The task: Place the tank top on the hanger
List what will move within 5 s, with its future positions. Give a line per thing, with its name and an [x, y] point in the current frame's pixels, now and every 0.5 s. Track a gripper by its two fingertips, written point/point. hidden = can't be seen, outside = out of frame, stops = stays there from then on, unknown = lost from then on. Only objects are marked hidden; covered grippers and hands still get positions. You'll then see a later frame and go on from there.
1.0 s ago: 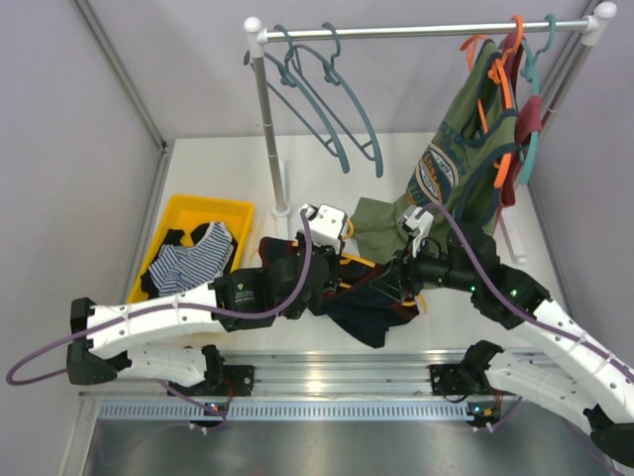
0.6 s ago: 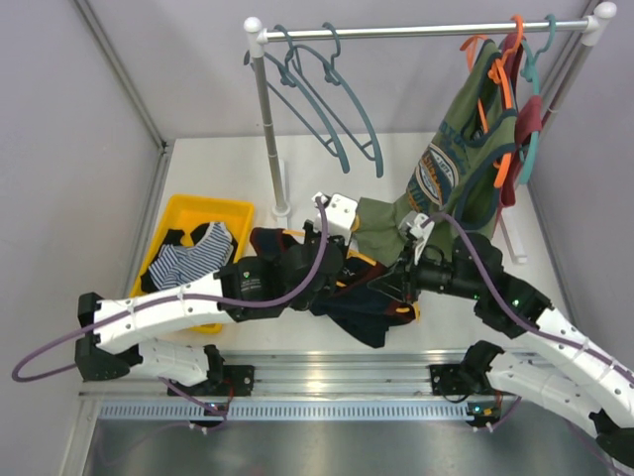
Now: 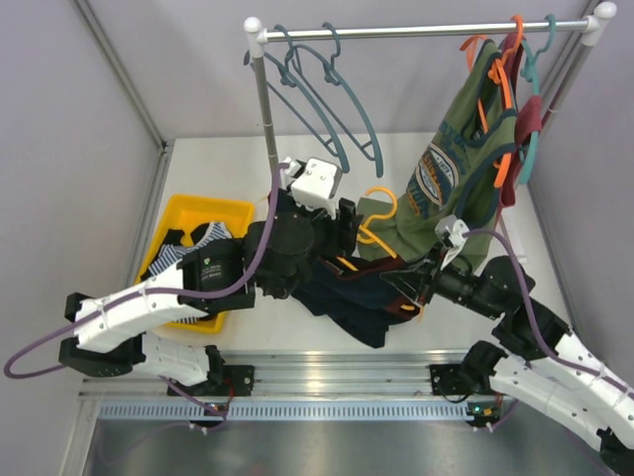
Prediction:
navy tank top with maroon trim: [345, 275] [349, 251] [389, 204] [442, 211] [443, 235] [428, 246] [419, 237] [420, 219] [420, 201] stops
yellow-orange plastic hanger: [356, 248] [381, 206] [447, 150] [516, 160] [502, 189] [460, 181] [440, 156] [446, 127] [452, 98] [453, 86] [451, 98]
robot's left gripper: [334, 204]/[360, 213] [286, 182]/[312, 187] [266, 178]/[292, 180] [278, 192]/[302, 195] [279, 195]/[303, 199] [281, 198]/[305, 201] [282, 201]/[305, 205] [279, 203]/[303, 207] stops
robot's right gripper: [381, 271]/[383, 269] [410, 248]/[412, 245] [478, 204]/[480, 201] [540, 221]/[542, 219] [522, 233]/[525, 231] [478, 215]/[482, 214] [438, 171]/[442, 170] [465, 137]/[468, 137] [457, 119]/[460, 119] [457, 108]/[461, 108] [452, 118]/[455, 118]

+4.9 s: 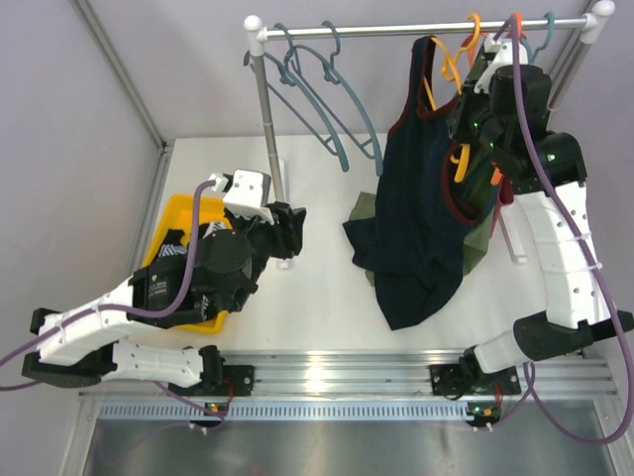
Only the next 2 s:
robot's left gripper: [279, 205]/[303, 209] [279, 205]/[303, 210] [279, 207]/[304, 212] [278, 208]/[303, 213] [276, 233]/[300, 237]
robot's right gripper: [451, 118]/[454, 118] [450, 118]/[467, 118] [460, 115]/[489, 117] [468, 150]/[501, 150] [444, 249]/[482, 243]

